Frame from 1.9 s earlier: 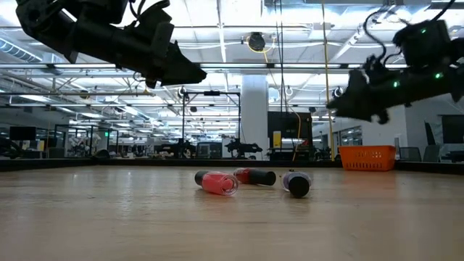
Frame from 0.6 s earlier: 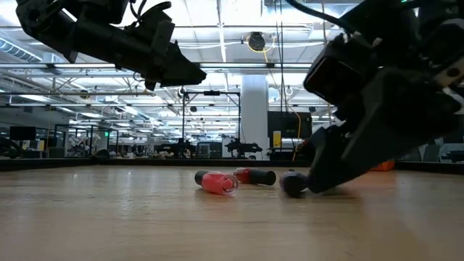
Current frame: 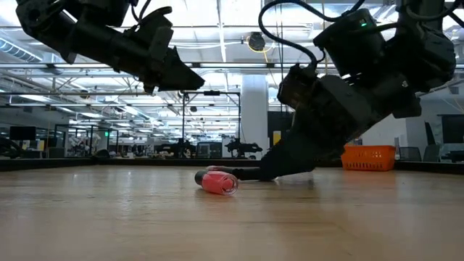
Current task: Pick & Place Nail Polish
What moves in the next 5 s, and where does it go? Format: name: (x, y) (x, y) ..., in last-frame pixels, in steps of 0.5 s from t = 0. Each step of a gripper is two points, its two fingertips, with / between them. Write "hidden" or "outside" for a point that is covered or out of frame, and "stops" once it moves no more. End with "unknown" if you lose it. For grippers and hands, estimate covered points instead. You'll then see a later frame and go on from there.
pink nail polish bottle: (217, 182) (217, 182) (214, 180) (203, 177) (196, 174) (201, 171) stops
purple nail polish bottle: (260, 174) (260, 174) (260, 174) hidden (260, 174) (260, 174) (262, 174) (265, 173) (269, 171) (277, 165) (284, 159)
robot's left gripper: (203, 85)/(206, 82) (196, 100)/(194, 94) (194, 112)/(183, 103) (189, 167)/(177, 158) (209, 175)/(208, 176) (214, 171)/(215, 173) stops
robot's right gripper: (261, 168)/(260, 176) (246, 123)/(238, 132) (245, 119)/(225, 149) (234, 180)/(231, 188) (244, 142)/(244, 143) (262, 149)/(258, 146) (264, 162)/(257, 159) (272, 188)/(265, 183) (278, 192)/(272, 187) (292, 202)/(286, 197) (290, 194)/(286, 192)

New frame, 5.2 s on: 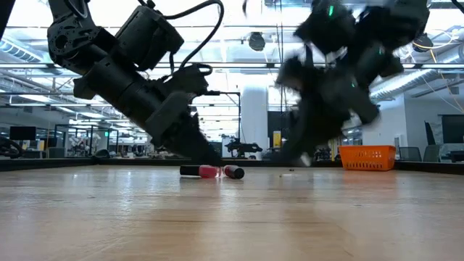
purple nail polish bottle: (287, 157) (279, 133) (272, 109) (264, 89) (259, 79) (259, 81) (259, 83) hidden hidden hidden hidden
robot's left gripper: (220, 165)/(222, 165) (252, 113)/(258, 100) (264, 114)/(279, 81) (268, 105)/(282, 72) (270, 99)/(280, 76) (275, 88)/(277, 82) (275, 89)/(277, 86) (272, 67)/(272, 71) (264, 64)/(265, 70) (290, 25)/(290, 31) (307, 0)/(307, 6)
robot's right gripper: (285, 164)/(281, 163) (275, 117)/(272, 113) (272, 112)/(270, 108) (260, 93)/(259, 89) (254, 82)/(254, 78) (257, 87)/(257, 82) (277, 90)/(277, 90) (298, 77)/(299, 81) (292, 74)/(293, 86) (296, 8)/(280, 41) outside/(275, 10)

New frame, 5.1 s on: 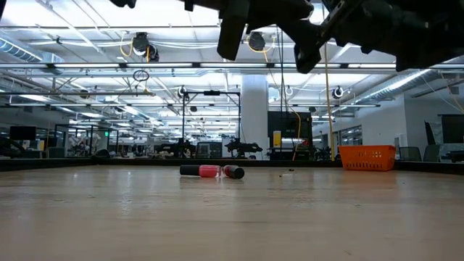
robot's left gripper: outside/(309, 5) outside outside outside (276, 33)/(283, 38) (260, 63)/(269, 66) (247, 94)/(256, 91) (251, 91)/(259, 87) (250, 90)/(258, 88) (211, 151)/(212, 151) (193, 169)/(194, 169)
robot's right gripper: outside/(271, 12) outside/(267, 5) outside (269, 19)/(264, 32) (271, 84)/(271, 92) (293, 96)/(293, 103) (349, 122)/(355, 122) (362, 130)/(374, 128) (324, 112)/(335, 120) (322, 73)/(317, 88) (320, 81)/(315, 95)

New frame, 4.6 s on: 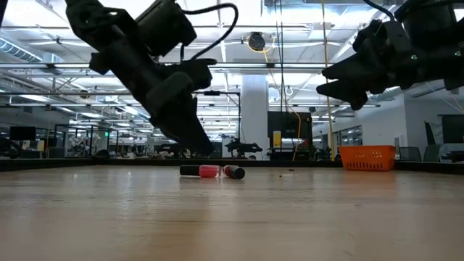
pink nail polish bottle: (201, 171) (201, 171) (201, 171) (202, 171) (205, 171) (221, 143) (241, 106) (254, 82) (245, 83) (244, 85) (248, 84)
robot's left gripper: (211, 154)/(212, 152) (190, 170)/(191, 171) (194, 174)/(191, 178) (192, 182)/(190, 186) (189, 186)/(188, 188) (201, 170)/(200, 172) (255, 87)/(255, 90) (254, 85)/(253, 88) (242, 86)/(242, 88) (241, 88)/(240, 90) (254, 79)/(254, 82)
robot's right gripper: (321, 74)/(316, 88) (320, 81)/(315, 95) (320, 82)/(315, 95) (320, 82)/(315, 95) (320, 82)/(315, 95) (317, 82)/(316, 99) (284, 90)/(287, 108) (255, 88)/(258, 107) (256, 85)/(260, 105) (254, 61)/(254, 84) (241, 63)/(243, 86)

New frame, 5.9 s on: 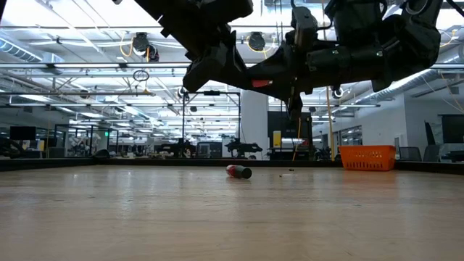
pink nail polish bottle: (255, 82) (269, 96) (326, 109) hidden hidden hidden hidden hidden hidden hidden hidden
dark red nail polish bottle: (239, 172) (239, 172) (239, 172) (239, 172) (239, 172) (239, 172) (239, 172) (269, 172) (282, 173) stops
robot's left gripper: (251, 79)/(251, 84) (257, 61)/(259, 68) (274, 82)/(275, 80) (280, 96)/(285, 92) (279, 97)/(284, 92) (268, 113)/(271, 112) (226, 147)/(229, 149) (231, 180)/(235, 184) (251, 169)/(256, 172) stops
robot's right gripper: (243, 78)/(243, 84) (256, 105)/(258, 110) (318, 108)/(321, 109) (359, 125)/(363, 125) (358, 134)/(369, 134) (319, 103)/(324, 113) (318, 77)/(318, 91) (321, 73)/(319, 87) (318, 120)/(313, 128) (283, 168)/(279, 166) (281, 168)/(276, 163)

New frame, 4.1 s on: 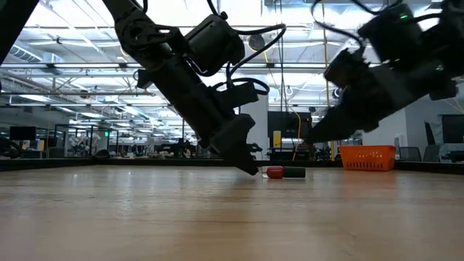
dark red nail polish bottle: (283, 173) (282, 173) (281, 173) (280, 173) (280, 172) (283, 159) (312, 111) (364, 119) hidden hidden hidden
robot's left gripper: (251, 169)/(256, 172) (251, 169)/(256, 172) (251, 168)/(256, 171) (251, 168)/(256, 171) (251, 168)/(256, 171) (251, 168)/(256, 171) (248, 171)/(253, 174) (248, 171)/(253, 174) (252, 167)/(257, 170) (243, 129)/(246, 130) (177, 54)/(176, 50)
robot's right gripper: (309, 134)/(305, 139) (282, 169)/(278, 166) (281, 169)/(276, 163) (288, 177)/(281, 172) (295, 186)/(292, 183) (292, 168)/(290, 167) (315, 108)/(315, 108) (373, 122)/(375, 121) (366, 136)/(379, 131) (335, 112)/(343, 119) (356, 34)/(348, 55)

